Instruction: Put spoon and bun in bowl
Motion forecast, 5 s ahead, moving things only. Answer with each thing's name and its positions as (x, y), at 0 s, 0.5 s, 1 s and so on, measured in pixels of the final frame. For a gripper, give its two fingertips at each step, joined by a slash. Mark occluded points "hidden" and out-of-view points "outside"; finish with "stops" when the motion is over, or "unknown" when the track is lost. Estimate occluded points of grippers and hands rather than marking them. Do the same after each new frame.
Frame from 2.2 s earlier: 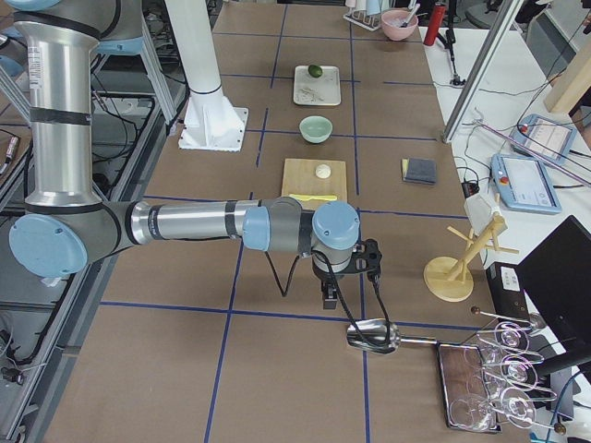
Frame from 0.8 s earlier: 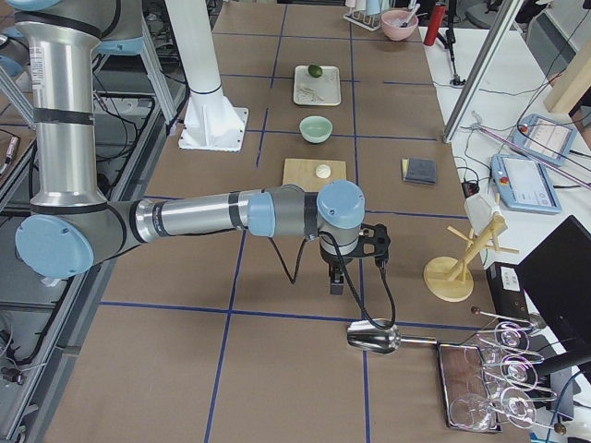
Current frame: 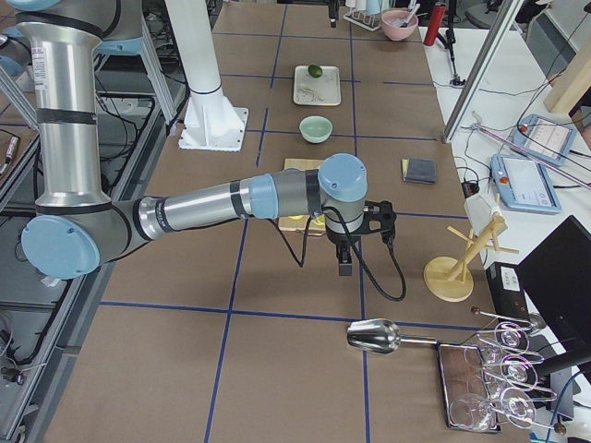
robot's left gripper: (333, 22)/(330, 29) (325, 60)/(324, 68) (320, 74)/(320, 83) (319, 83)/(318, 92) (317, 85)/(316, 94) (315, 87)/(314, 96) (313, 89)/(311, 99) (312, 91)/(311, 99) (312, 95)/(311, 97) (312, 93)/(312, 94) (324, 79)/(324, 81)
robot's right gripper: (343, 237)/(345, 269) (345, 232)/(347, 264) (348, 218)/(346, 249) (351, 212)/(349, 243) (352, 211)/(350, 241) (352, 210)/(350, 241) (352, 210)/(350, 241) (353, 209)/(351, 240) (353, 209)/(351, 240) (356, 204)/(354, 235) (352, 166)/(350, 192)

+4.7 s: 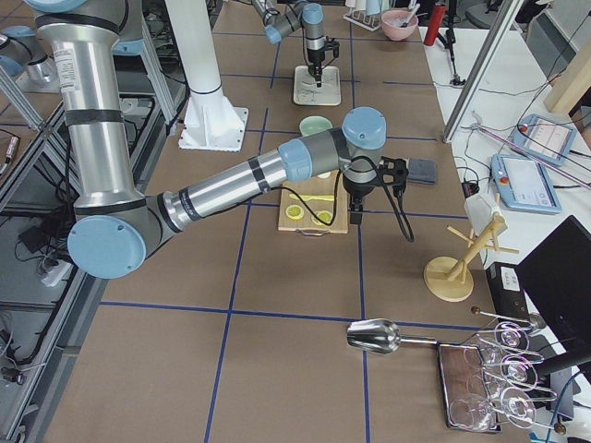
white bun: (323, 171) (323, 171) (323, 171) (323, 171) (323, 171) (323, 171) (323, 171) (325, 165) (327, 156) (329, 146) (330, 135)
robot's left gripper: (316, 87)/(316, 88) (326, 79)/(327, 81) (334, 90)/(335, 91) (339, 99)/(340, 100) (335, 109)/(337, 111) (330, 115)/(332, 116) (327, 117)/(329, 118) (326, 118)/(327, 119) (323, 120)/(324, 122) (325, 113)/(332, 117) (333, 88)/(338, 96)
robot's right gripper: (357, 191)/(355, 220) (347, 157)/(346, 181) (338, 149)/(336, 171) (330, 150)/(329, 169) (326, 159)/(326, 176) (326, 159)/(326, 176) (325, 164)/(325, 176) (324, 170)/(324, 173) (328, 165)/(328, 168) (329, 153)/(329, 155) (333, 129)/(333, 131)

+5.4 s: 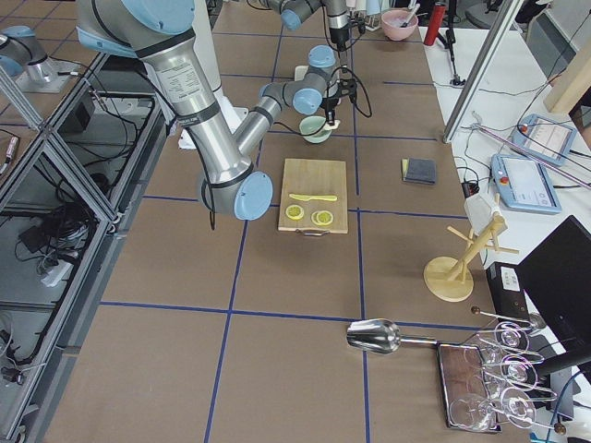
white bun: (331, 125) (328, 124) (324, 124) (321, 124) (320, 128) (319, 132) stops
robot's left gripper: (341, 63)/(343, 73) (355, 32)/(354, 44) (361, 9)/(356, 23) outside/(354, 10) outside/(345, 10) outside/(341, 7) stops
robot's right gripper: (331, 123)/(331, 125) (324, 116)/(324, 118) (322, 113)/(322, 118) (322, 104)/(323, 122) (322, 103)/(323, 121) (331, 105)/(331, 123) (348, 131)/(351, 150) (352, 171)/(357, 193) (345, 211)/(350, 237) (336, 261)/(344, 291) (325, 290)/(331, 324)

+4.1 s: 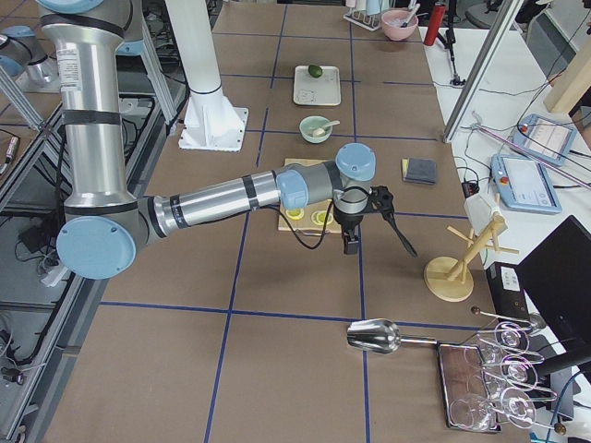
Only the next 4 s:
robot's right gripper: (342, 223)/(348, 250) (333, 274)/(341, 305) (324, 292)/(330, 325) (326, 294)/(328, 328) (330, 291)/(329, 324) (332, 289)/(330, 323) stops

